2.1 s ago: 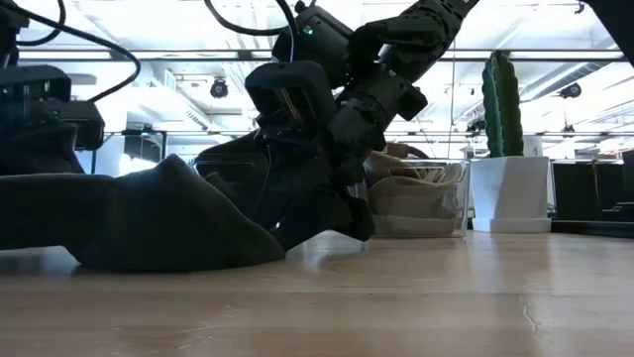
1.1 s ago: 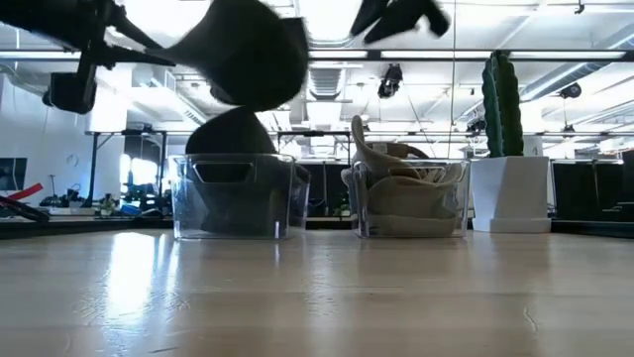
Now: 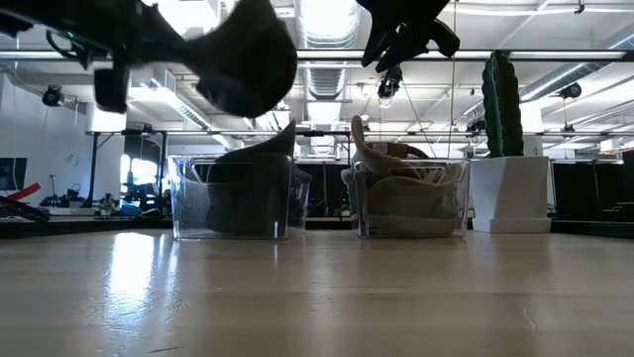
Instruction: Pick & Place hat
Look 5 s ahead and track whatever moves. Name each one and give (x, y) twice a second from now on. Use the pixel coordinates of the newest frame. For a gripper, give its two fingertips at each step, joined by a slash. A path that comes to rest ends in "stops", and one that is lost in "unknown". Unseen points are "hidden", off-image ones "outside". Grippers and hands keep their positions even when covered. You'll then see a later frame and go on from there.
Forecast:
dark grey cap: (241, 60) (254, 114) (258, 143) (259, 149) (257, 152) (257, 152) (257, 152) (257, 152) (264, 153) (294, 160) (309, 161)
clear plastic bin with dark caps: (239, 196) (239, 196) (239, 196) (239, 196) (239, 196) (239, 196) (239, 196) (239, 196) (246, 197) (278, 199) (294, 199)
robot's left gripper: (195, 55)/(195, 55) (218, 116)/(218, 116) (223, 144)/(224, 132) (218, 106)/(224, 85) (174, 96)/(187, 82) (171, 103)/(185, 91) (222, 18)/outside (141, 108)/(149, 90) (171, 175)/(181, 167) (224, 173)/(233, 166) (226, 72)/(230, 52)
robot's right gripper: (364, 66)/(375, 70) (364, 68)/(375, 73) (333, 60)/(343, 69) (312, 75)/(322, 86) (295, 106)/(305, 116) (300, 115)/(310, 123) (351, 60)/(357, 72) (437, 78)/(443, 91) (430, 93)/(437, 104) (427, 93)/(434, 104) (429, 79)/(436, 92)

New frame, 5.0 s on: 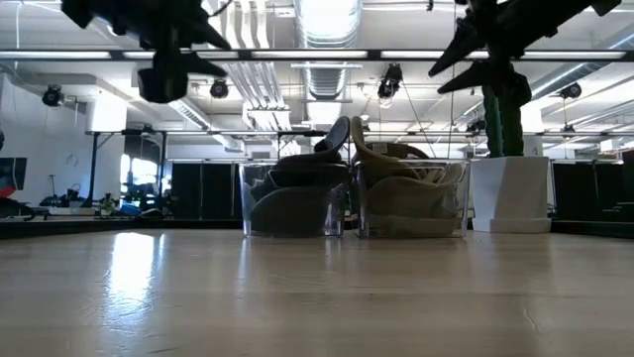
robot's left gripper: (226, 72)/(230, 52) outside (157, 47)/(143, 23) (150, 36)/(134, 14) (150, 37)/(134, 15) (155, 51)/(141, 29) (151, 58)/(137, 37) (145, 84)/(129, 72) (150, 89)/(137, 76) stops
robot's right gripper: (429, 79)/(436, 92) (425, 35)/(425, 51) (455, 40)/(451, 57) (487, 14)/(479, 32) (494, 59)/(487, 75) (490, 103)/(486, 116) stops

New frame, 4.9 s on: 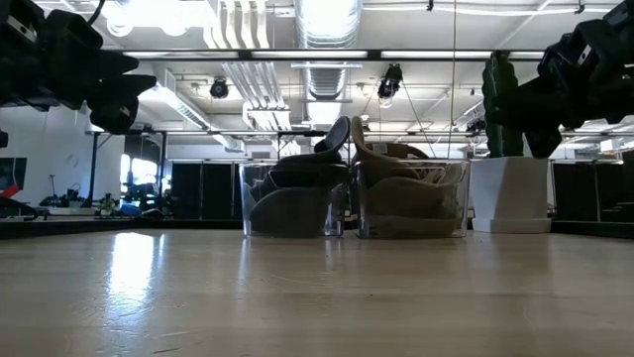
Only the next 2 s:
robot's right gripper: (490, 105)/(486, 118) (506, 73)/(497, 84) (509, 84)/(498, 93) stops

